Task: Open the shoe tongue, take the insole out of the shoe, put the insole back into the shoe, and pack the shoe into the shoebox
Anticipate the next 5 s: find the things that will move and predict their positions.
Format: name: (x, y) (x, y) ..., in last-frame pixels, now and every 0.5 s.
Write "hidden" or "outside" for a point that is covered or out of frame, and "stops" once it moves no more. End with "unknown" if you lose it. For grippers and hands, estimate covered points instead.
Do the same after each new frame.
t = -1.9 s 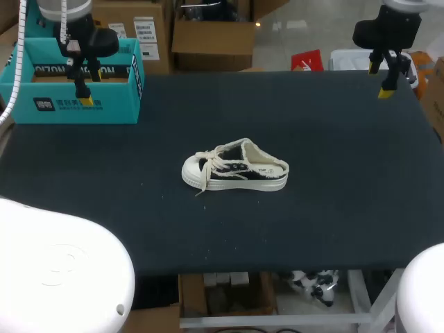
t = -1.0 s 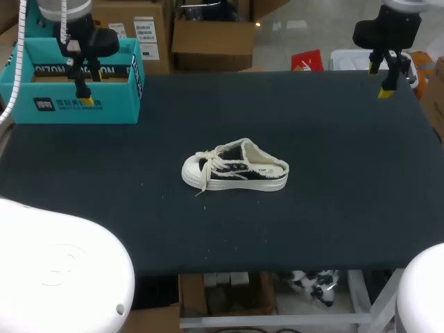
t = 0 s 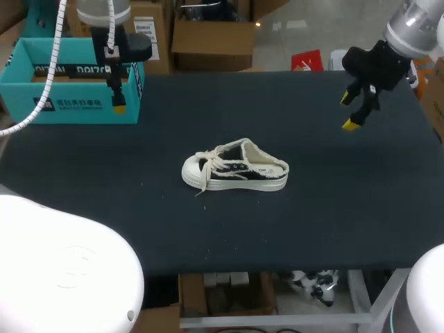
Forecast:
robot's left gripper: (119, 95) (123, 98) (146, 109) (158, 110) (167, 113) (179, 120) (187, 127) (187, 129) (189, 131) (207, 130) (232, 135)
robot's right gripper: (348, 112) (340, 117) (324, 133) (306, 153) (301, 154) (293, 165) (284, 173) (273, 174) stops

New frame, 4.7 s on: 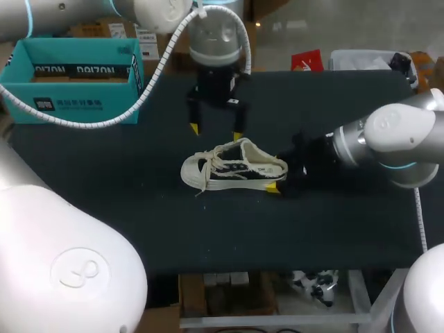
robot's left gripper: (218, 131) (235, 138) (239, 143) (239, 145) (238, 145) (214, 148) (201, 148) (197, 147) (207, 122) (222, 109) (231, 115)

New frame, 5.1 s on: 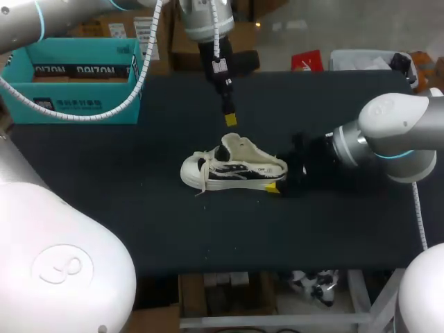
robot's left gripper: (232, 118) (243, 133) (245, 143) (245, 154) (243, 163) (238, 167) (236, 174) (236, 177) (236, 176) (236, 175) (235, 171)

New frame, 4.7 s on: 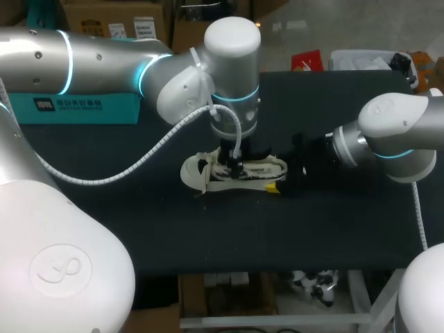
robot's left gripper: (236, 174) (236, 169) (237, 166) (242, 162) (246, 156) (241, 153) (241, 157) (240, 170) (239, 175) (237, 176) (233, 175)

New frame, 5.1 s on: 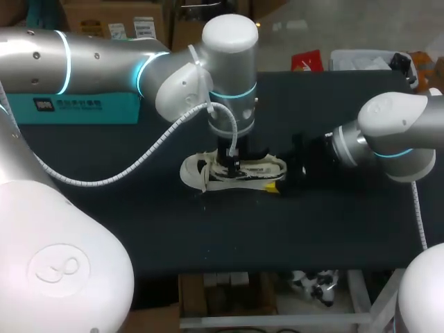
robot's left gripper: (234, 175) (233, 175) (233, 167) (235, 160) (240, 162) (242, 159) (241, 161) (244, 160) (239, 172) (239, 177) (235, 177)

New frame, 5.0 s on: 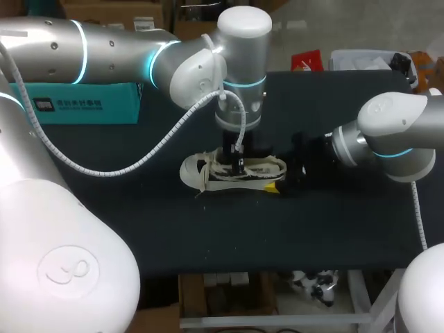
robot's left gripper: (235, 177) (234, 178) (235, 179) (234, 179) (233, 173) (233, 167) (234, 164) (236, 163) (237, 163) (240, 160) (238, 158)

